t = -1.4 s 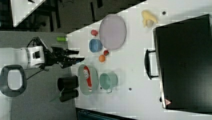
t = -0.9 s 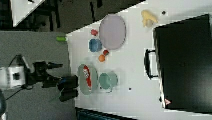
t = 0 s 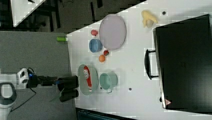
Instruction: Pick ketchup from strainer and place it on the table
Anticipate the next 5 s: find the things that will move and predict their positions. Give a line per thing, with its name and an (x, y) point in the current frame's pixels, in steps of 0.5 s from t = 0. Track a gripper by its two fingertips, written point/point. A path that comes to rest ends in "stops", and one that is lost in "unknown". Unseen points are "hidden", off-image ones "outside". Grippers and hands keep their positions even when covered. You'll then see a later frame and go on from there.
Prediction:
red ketchup bottle: (87, 77) (87, 77) (87, 77) (87, 77) (86, 78) (84, 79) (81, 79) (68, 76) (84, 62) (99, 53) (108, 59)
black robot gripper: (57, 78)/(65, 82) (67, 79)/(73, 82) (76, 80)/(82, 82) (86, 80)/(90, 82) (85, 80)/(89, 81) (84, 79)/(88, 80) (81, 78)/(86, 79) (68, 75)/(73, 75) (85, 62)/(90, 63) (100, 53)/(105, 54) (109, 59)/(114, 60)

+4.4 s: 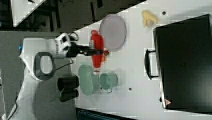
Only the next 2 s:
red ketchup bottle: (97, 52) (106, 58) (115, 64) (121, 66) (125, 64)
black robot gripper: (99, 51)/(104, 52) (107, 57)/(112, 58) (116, 63)/(121, 64) (119, 65)/(126, 66) (116, 60)/(125, 64)

